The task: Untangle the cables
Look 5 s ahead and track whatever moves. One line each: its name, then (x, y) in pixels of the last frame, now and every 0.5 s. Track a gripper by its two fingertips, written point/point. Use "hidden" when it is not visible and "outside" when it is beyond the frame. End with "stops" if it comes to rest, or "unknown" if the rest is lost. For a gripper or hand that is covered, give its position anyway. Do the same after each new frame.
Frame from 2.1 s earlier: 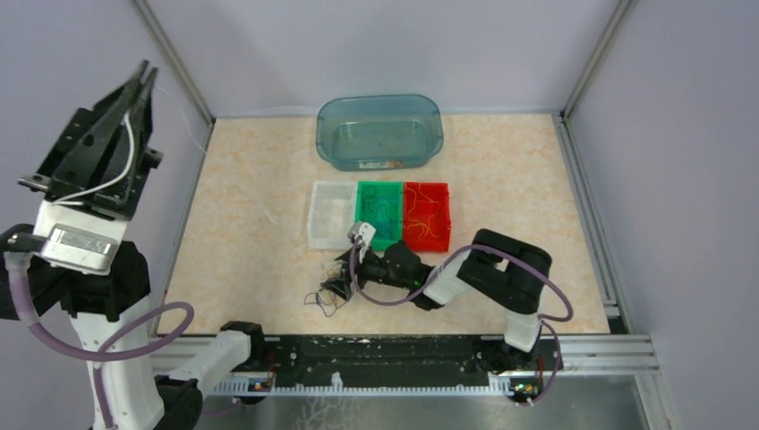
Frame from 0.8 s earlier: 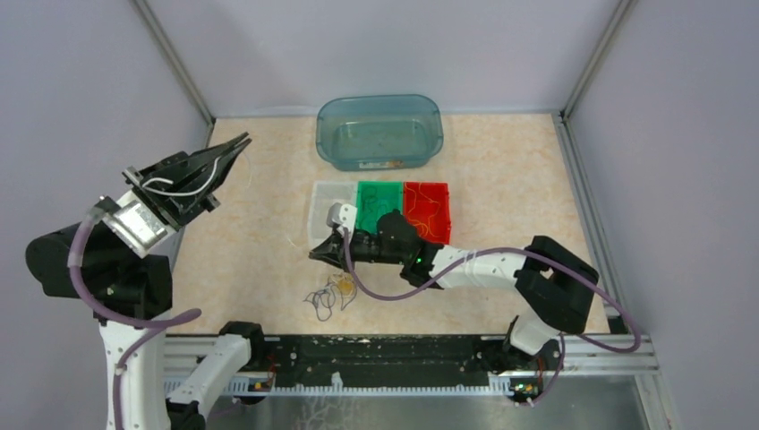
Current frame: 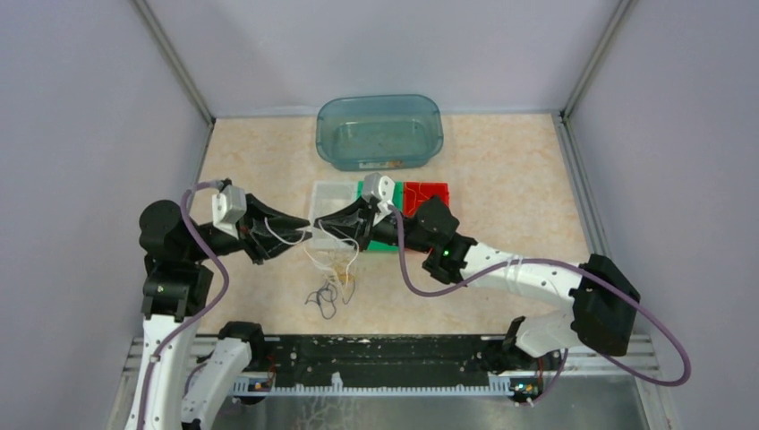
long white cable: (328, 252) (350, 253) (343, 248) (331, 247) (319, 248) (313, 257) (308, 261) (304, 261) (302, 261) (302, 257) (295, 246)
yellow cable bundle: (342, 279) (336, 276) (332, 279) (326, 286) (321, 289) (316, 289) (311, 287) (308, 284) (305, 281) (306, 276) (307, 257)
short white cable: (340, 280) (336, 278) (333, 280) (328, 283) (325, 285) (322, 286) (321, 286) (322, 286) (325, 287) (324, 284) (322, 270)
robot's left gripper: (309, 221)/(311, 231) (308, 215)/(315, 238) (314, 220)/(319, 243) (319, 229)/(319, 236) (324, 240)/(323, 262) (328, 245)/(328, 245) (320, 223)/(320, 223) (320, 223)/(320, 223) (320, 224)/(320, 224) (320, 222)/(320, 222) (313, 210)/(313, 210)
robot's right gripper: (314, 221)/(314, 220) (308, 220)/(308, 220) (303, 223)/(303, 223) (295, 226)/(295, 225) (281, 223)/(281, 223) (277, 227)/(278, 215) (328, 223)/(343, 189) (320, 246)/(326, 216) (295, 258)/(295, 228) (280, 248)/(280, 237) (293, 255)/(296, 246)

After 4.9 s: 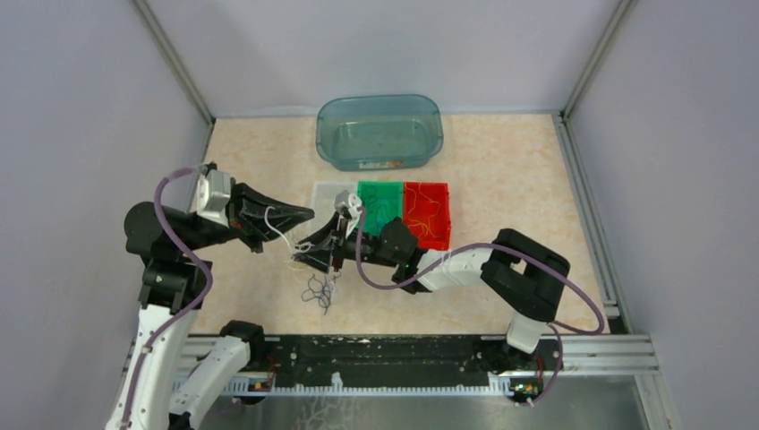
long white cable: (296, 247) (272, 242) (240, 238) (209, 210) (256, 173) (277, 169) (294, 158) (312, 153) (323, 155) (334, 161) (336, 187)
yellow cable bundle: (305, 259) hidden hidden hidden (345, 277) stops
short white cable: (320, 271) (328, 276) (333, 286) (336, 291) (346, 284) stops
robot's left gripper: (313, 211)/(313, 211) (298, 192)/(298, 192) (250, 149)/(250, 149) (173, 61)/(173, 61) (255, 86)/(255, 86) (268, 84)/(268, 84) (296, 99)/(296, 99) (312, 104)/(312, 104) (322, 106)/(322, 106) (338, 119)/(338, 119) (340, 155)/(340, 155)
robot's right gripper: (291, 255)/(294, 246) (305, 266)/(309, 259) (312, 280)/(316, 274) (317, 286)/(324, 274) (314, 263)/(332, 231) (342, 259)/(367, 235) (362, 243)/(389, 224) (371, 237)/(399, 219) (382, 236)/(410, 220) stops

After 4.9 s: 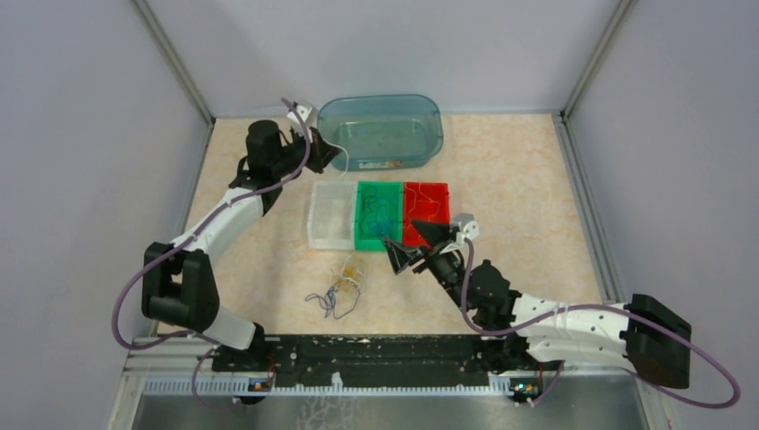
long white cable: (337, 184) (333, 209) (332, 215) stops
yellow cable bundle: (347, 277) (347, 277) (347, 277) (347, 277) (346, 280) (344, 280) (356, 285) (368, 291) hidden hidden hidden
short white cable: (349, 279) (349, 279) (349, 279) (349, 279) (349, 281) (348, 284) (354, 288) (360, 293) hidden hidden hidden
robot's left gripper: (341, 148)/(341, 148) (327, 179)/(329, 180) (309, 171)/(324, 182) (270, 155)/(295, 171) (275, 169)/(298, 187) (278, 168)/(299, 186) (285, 167)/(302, 188) (292, 179)/(306, 205) (301, 190)/(313, 218) (281, 161)/(299, 180) (279, 157)/(298, 176)
robot's right gripper: (383, 236)/(411, 220) (380, 235)/(409, 219) (378, 237)/(407, 220) (358, 243)/(385, 225) (342, 270)/(352, 257) (345, 285)/(347, 280) (343, 265)/(344, 265) (371, 279)/(372, 278) (363, 277)/(374, 262) (343, 319)/(336, 296) (337, 313)/(332, 305)

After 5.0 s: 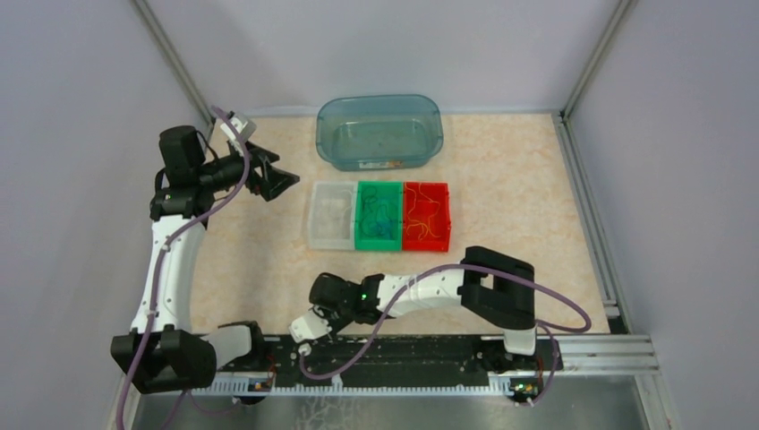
dark blue cable: hidden hidden (315, 255) (321, 252) (316, 232) (307, 222) (298, 190) (286, 169) (274, 147) (271, 142) (313, 148)
yellow cable bundle: hidden hidden (344, 291) (344, 291) (342, 288) (336, 287) (324, 274) (320, 261) (330, 261) (336, 283) (338, 290)
short white cable: hidden hidden (346, 302) (347, 299) (347, 298) (344, 296) (337, 287) (340, 285) (336, 269) (341, 288) (343, 293)
robot's left gripper: (279, 157)/(298, 176) (276, 152)/(296, 173) (284, 158)/(297, 185) (294, 183)/(300, 216) (315, 219)/(314, 257) (325, 225)/(325, 225) (316, 200)/(316, 200) (311, 185)/(311, 185) (303, 171)/(303, 171) (295, 154)/(295, 154) (332, 172)/(332, 172)
robot's right gripper: (336, 312)/(332, 305) (312, 292)/(312, 292) (304, 228)/(304, 228) (310, 214)/(311, 214) (297, 183)/(298, 183) (288, 185)/(289, 185) (316, 214)/(333, 186) (302, 246)/(311, 224) (311, 255)/(315, 249) (322, 262)/(334, 246) (379, 217)/(400, 205)

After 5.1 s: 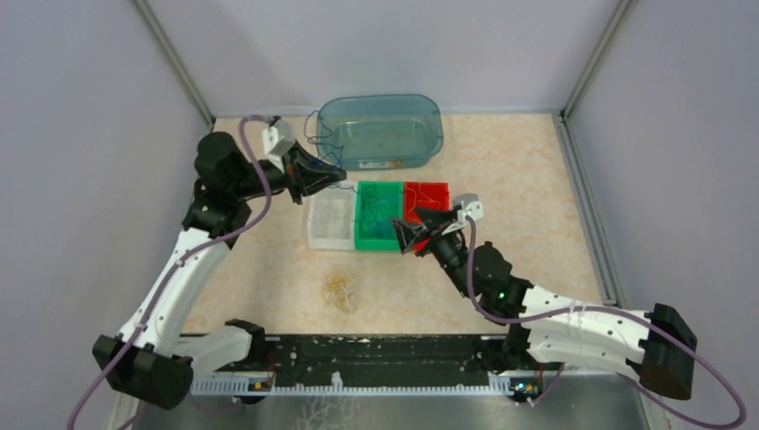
dark blue cable: (328, 151) (355, 172) (373, 195) (381, 207) stops
robot's left gripper: (346, 173)/(346, 173) (382, 189)/(382, 189) (387, 206)/(387, 206) (374, 198)/(385, 215) (360, 177)/(375, 203) (275, 154)/(300, 172) (281, 170)/(302, 191) (285, 175)/(304, 199) (285, 172)/(304, 196) (292, 180)/(307, 207) (313, 215)/(316, 249)
robot's right gripper: (393, 215)/(415, 206) (437, 196)/(458, 196) (435, 196)/(456, 195) (430, 193)/(452, 191) (386, 207)/(409, 197) (332, 280)/(341, 267) (331, 304)/(340, 289) (345, 299)/(355, 287) (346, 303)/(351, 296) (340, 283)/(341, 282) (333, 255)/(334, 255)

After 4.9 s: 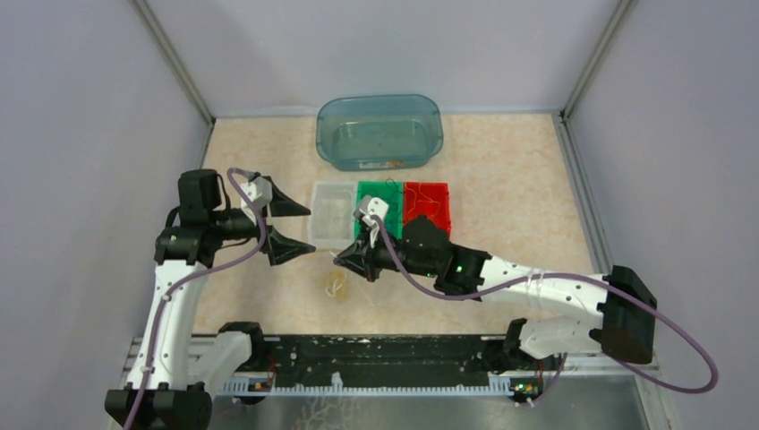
yellow cable bundle: (337, 286) (327, 296) (311, 272) (314, 259) (315, 259) (314, 246) (318, 250) (304, 264) (307, 269) (321, 269) (321, 266)
short white cable: (337, 279) (334, 287) (321, 269) (323, 257) (331, 251) (333, 226) (320, 236) (316, 256) (317, 261) (320, 259) (313, 253)
robot's left gripper: (311, 212)/(315, 246) (325, 229)/(325, 261) (328, 252)/(328, 252) (327, 229)/(327, 229) (326, 217)/(326, 217) (320, 204)/(320, 204) (317, 201)/(317, 201) (320, 219)/(320, 219) (323, 224)/(323, 224) (324, 223)/(324, 223) (319, 215)/(319, 215)
robot's right gripper: (334, 258)/(334, 258) (324, 259)/(324, 259) (316, 256)/(317, 253) (326, 264)/(336, 238) (317, 243)/(330, 226) (335, 246)/(351, 232) (346, 255)/(363, 233) (352, 242)/(363, 216) (313, 245)/(312, 218) (292, 255)/(290, 235) (299, 261)/(300, 251)

